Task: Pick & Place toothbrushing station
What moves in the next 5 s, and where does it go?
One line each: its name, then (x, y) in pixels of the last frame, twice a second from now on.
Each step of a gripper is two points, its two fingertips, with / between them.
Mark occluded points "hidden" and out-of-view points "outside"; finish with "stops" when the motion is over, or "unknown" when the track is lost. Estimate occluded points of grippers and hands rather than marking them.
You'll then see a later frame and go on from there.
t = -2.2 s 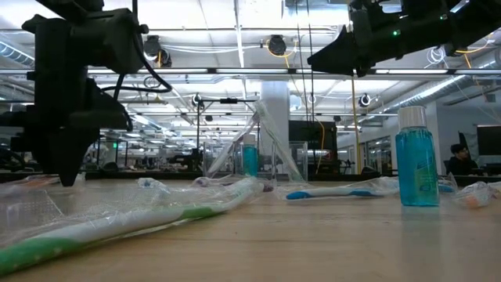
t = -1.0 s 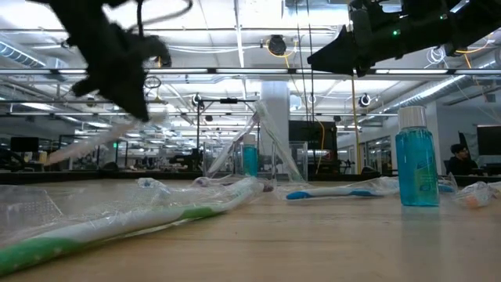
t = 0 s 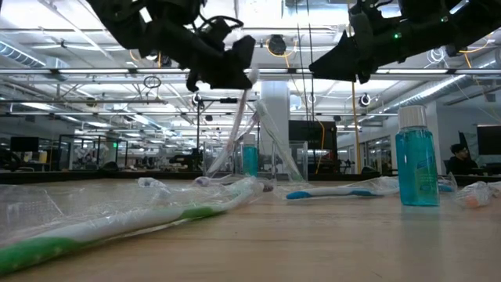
wrapped orange toothbrush: (237, 120) (232, 138) (233, 143) stops
blue mouthwash bottle: (416, 158) (416, 158) (416, 158) (416, 158) (416, 158) (416, 158) (416, 158) (418, 158) (415, 159) (406, 161) (400, 151)
robot's left gripper: (250, 85)/(252, 85) (242, 119)/(244, 118) (243, 124)/(245, 124) (240, 122)/(252, 121) (220, 83)/(229, 80) (207, 47)/(211, 42) (194, 43)/(197, 38) stops
robot's right gripper: (310, 68)/(314, 75) (311, 72)/(315, 79) (311, 71)/(315, 78) (311, 71)/(315, 77) (312, 73)/(316, 80) (338, 47)/(324, 64) (429, 43)/(382, 68) (437, 96)/(386, 112) (411, 127)/(377, 136) (411, 119)/(377, 132) (399, 135)/(382, 141)

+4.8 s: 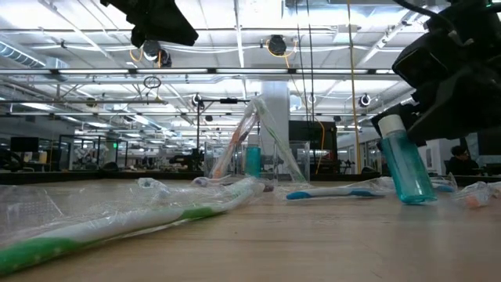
blue mouthwash bottle: (406, 161) (393, 138) (299, 63) (257, 117) (255, 151) (253, 156) stops
robot's right gripper: (406, 138)/(381, 147) (389, 108)/(373, 116) (281, 32)/(280, 37) (252, 107)/(255, 109) (254, 132)/(258, 133) (251, 120)/(256, 122) (274, 80)/(275, 85) (323, 80)/(315, 88) (377, 162)/(367, 163) (400, 184)/(386, 189) (407, 189)/(397, 193)

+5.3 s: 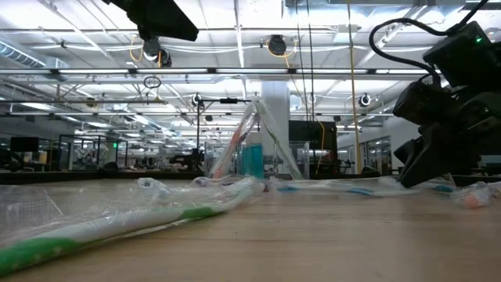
wrapped blue toothbrush: (343, 187) (321, 154) (296, 115) (297, 114) (305, 124) (309, 131) (306, 135) (303, 138) stops
robot's left gripper: (197, 38)/(198, 34) (197, 40)/(198, 35) (197, 40)/(198, 35) (197, 40)/(198, 35) (196, 40)/(198, 36) (196, 40)/(197, 36) (196, 41)/(197, 36) (194, 44)/(195, 39) (187, 35)/(184, 30) (169, 75)/(166, 70) (154, 133)/(162, 127)
robot's right gripper: (403, 185)/(399, 187) (379, 151)/(379, 151) (353, 103)/(353, 104) (334, 56)/(334, 56) (343, 78)/(343, 78) (325, 100)/(324, 100) (308, 107)/(302, 104) (314, 87)/(307, 83) (338, 65)/(333, 70) (342, 51)/(338, 57) (342, 52)/(338, 57)

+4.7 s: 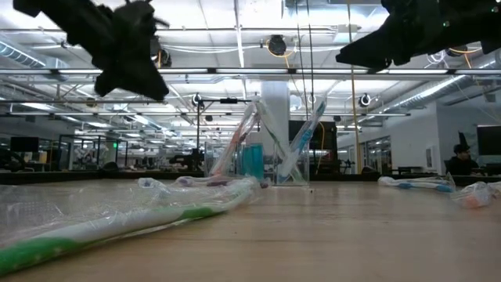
wrapped blue toothbrush: (155, 187) (155, 187) (144, 186) (143, 186) (125, 186) (124, 186) (121, 186) (114, 185) (129, 151) (179, 85) (219, 78)
robot's left gripper: (164, 99)/(168, 92) (154, 152)/(168, 143) (139, 185)/(159, 178) (146, 182)/(158, 179) (163, 175)/(165, 174) (161, 177)/(172, 173) (143, 186)/(155, 183) (144, 186)/(148, 185) (159, 168)/(160, 167) (205, 31)/(206, 30) (238, 48)/(238, 47)
robot's right gripper: (342, 51)/(338, 57) (342, 52)/(338, 57) (341, 48)/(337, 52) (341, 47)/(336, 49) (341, 47)/(336, 49) (341, 47)/(336, 50) (341, 47)/(336, 50) (341, 49)/(337, 51) (341, 50)/(337, 52) (341, 51)/(337, 56) (336, 88)/(335, 93)

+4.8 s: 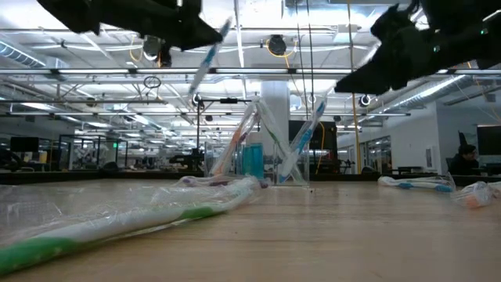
wrapped blue toothbrush: (209, 59) (234, 107) (230, 126) (226, 137) stops
robot's left gripper: (222, 38)/(222, 37) (245, 83)/(245, 83) (241, 112)/(242, 112) (238, 120)/(242, 120) (231, 103)/(242, 103) (217, 60)/(224, 55) (204, 45)/(196, 34) outside (79, 5)/outside (35, 52)/outside outside
robot's right gripper: (338, 84)/(336, 89) (336, 89)/(335, 94) (336, 89)/(335, 94) (337, 89)/(335, 94) (337, 90)/(336, 95) (338, 93)/(337, 97) (342, 88)/(339, 94) (346, 82)/(341, 94) (342, 68)/(337, 83) (339, 56)/(334, 70) (339, 56)/(334, 70)

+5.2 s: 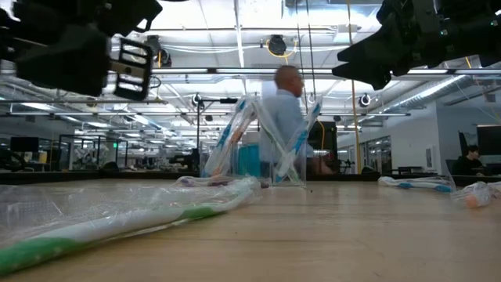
blue mouthwash bottle: hidden hidden hidden hidden hidden hidden (213, 68) (261, 103) (267, 119) (264, 129) (262, 146)
robot's left gripper: (12, 69)/outside outside outside outside outside (13, 88)/outside (240, 42)/(229, 37) (263, 86)/(262, 83) (266, 106)/(266, 104) (262, 108)/(262, 106) (265, 128)/(265, 126)

